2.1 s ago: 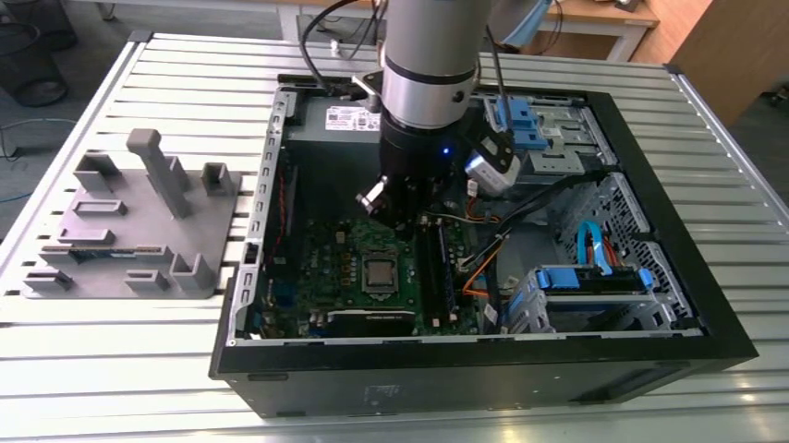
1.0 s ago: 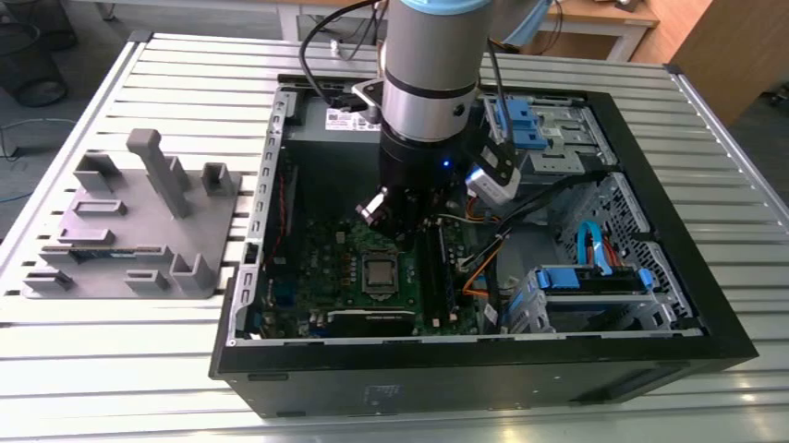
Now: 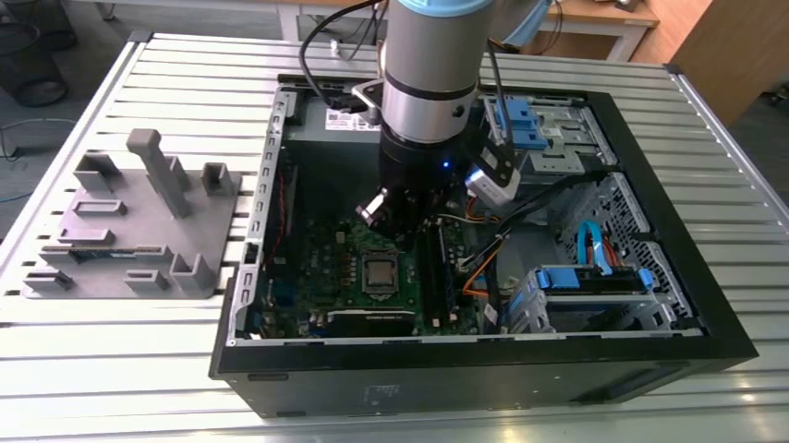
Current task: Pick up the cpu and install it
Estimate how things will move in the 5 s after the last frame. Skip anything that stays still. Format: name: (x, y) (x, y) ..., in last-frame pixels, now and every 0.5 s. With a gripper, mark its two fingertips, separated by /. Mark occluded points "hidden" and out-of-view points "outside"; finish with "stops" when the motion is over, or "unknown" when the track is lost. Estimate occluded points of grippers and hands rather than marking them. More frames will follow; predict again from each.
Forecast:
gripper: (414, 262)/(414, 262) (414, 262)/(414, 263) (414, 264)/(413, 264) (414, 265)/(413, 265) (414, 266)/(413, 266) (414, 266)/(413, 266) (414, 268)/(414, 268) (414, 272)/(414, 273) (415, 277)/(414, 277) stops

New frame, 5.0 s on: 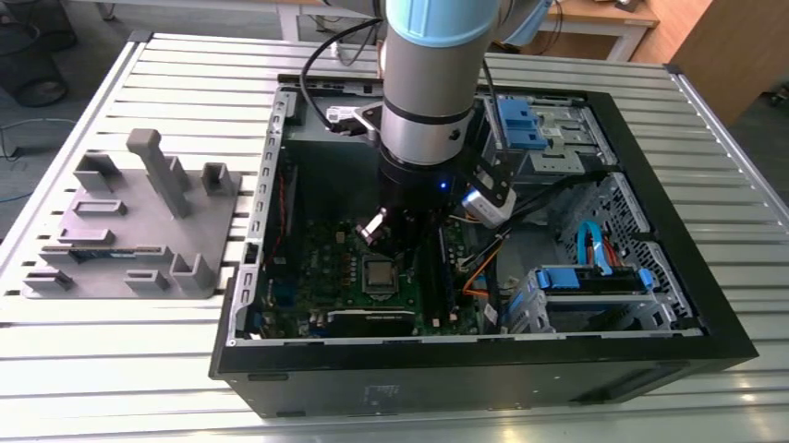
gripper: (414, 281)/(414, 281) (414, 281)/(414, 281) (414, 281)/(414, 281) (414, 284)/(414, 284) (414, 287)/(414, 287) (414, 289)/(413, 289) (413, 290)/(413, 290) (414, 291)/(414, 291) (416, 294)/(415, 295) (417, 300)/(416, 300) (418, 304)/(418, 304)

